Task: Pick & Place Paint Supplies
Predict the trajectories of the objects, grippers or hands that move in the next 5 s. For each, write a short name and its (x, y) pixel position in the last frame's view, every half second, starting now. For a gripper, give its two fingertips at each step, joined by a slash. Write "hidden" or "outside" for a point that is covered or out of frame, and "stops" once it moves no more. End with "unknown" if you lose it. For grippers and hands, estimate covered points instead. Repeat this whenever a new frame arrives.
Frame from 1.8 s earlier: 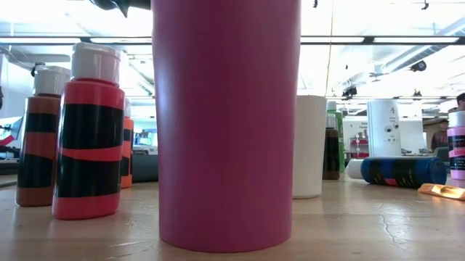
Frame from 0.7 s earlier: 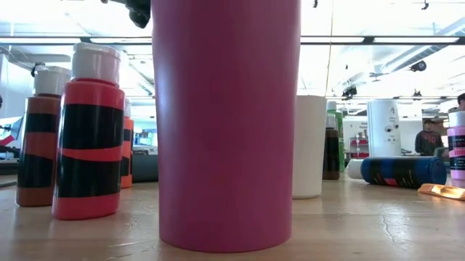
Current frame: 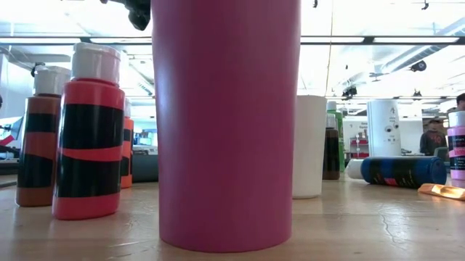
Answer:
pink tumbler: (226, 122) (226, 122) (226, 122) (235, 125) (256, 128) stops
robot's left gripper: (182, 10)/(182, 3) (182, 11)/(182, 3) (182, 11)/(182, 3) (182, 11)/(182, 3) (182, 11)/(182, 3) (179, 22)/(179, 13) (172, 39)/(173, 33) (155, 83)/(160, 81) (157, 87)/(161, 86) (159, 83)/(163, 82) (163, 75)/(167, 73)
robot's right gripper: outside outside outside outside outside outside outside (337, 11)/(338, 15) (334, 46)/(339, 47) (337, 83)/(344, 84) (362, 107)/(370, 108)

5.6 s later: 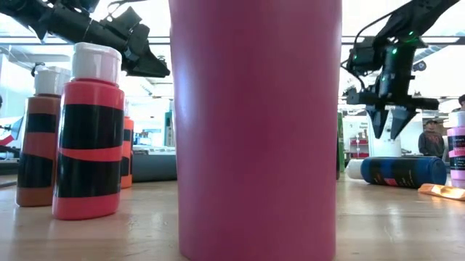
dark-handled paintbrush: hidden hidden hidden hidden hidden (395, 129) (385, 91) (361, 24) hidden hidden hidden
robot's right gripper: (377, 137)/(391, 138) (389, 155)/(402, 154) (386, 163)/(398, 162) (389, 172)/(398, 171) (401, 166)/(401, 166) (384, 129)/(384, 129) (369, 80)/(369, 80) outside outside outside outside

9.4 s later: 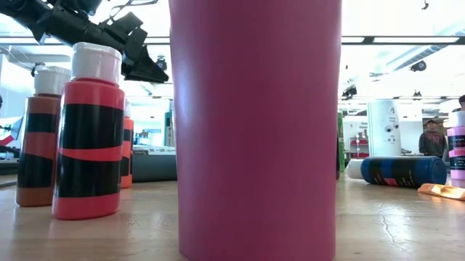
robot's left gripper: (162, 80)/(166, 78) (162, 80)/(166, 78) (162, 80)/(166, 78) (162, 80)/(166, 78) (162, 80)/(166, 78) (162, 80)/(166, 78) (162, 81)/(164, 82) (154, 76)/(158, 74) (119, 100)/(127, 98) (104, 119)/(121, 117) (103, 136)/(121, 136)
robot's right gripper: outside outside outside outside outside outside (292, 26)/(297, 26) (316, 35)/(320, 34) (326, 45)/(329, 42) (338, 50)/(344, 48) (338, 55)/(342, 54)

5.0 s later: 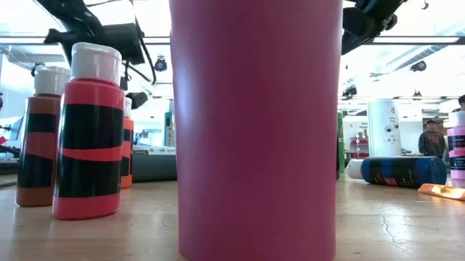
thin paintbrush with copper ferrule: hidden hidden hidden hidden hidden hidden hidden (148, 35) (156, 23) (164, 25) hidden
robot's left gripper: (103, 136)/(121, 136) (107, 154)/(126, 155) (109, 162)/(128, 163) (114, 167)/(129, 168) (120, 167)/(124, 167) (124, 162)/(125, 162) (137, 109)/(137, 109) (165, 23)/(165, 23) outside outside outside

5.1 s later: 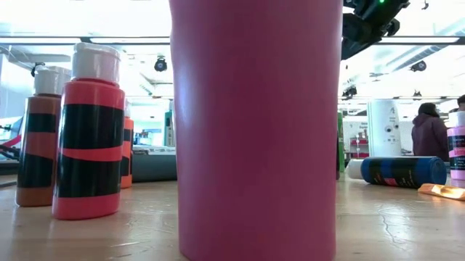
pink tumbler: (256, 128) (256, 128) (256, 128) (256, 128) (251, 128) (227, 126) stops
robot's left gripper: outside outside outside outside outside outside outside outside outside (158, 53)/(161, 53) (164, 64)/(167, 62)
robot's right gripper: (338, 60)/(343, 59) (338, 61)/(344, 59) (338, 61)/(343, 60) (339, 61)/(343, 60) (339, 63)/(344, 62) (339, 68)/(346, 66) (340, 67)/(344, 66) (340, 68)/(344, 67) (341, 73)/(347, 71) (343, 84)/(351, 83) (334, 89)/(342, 91)

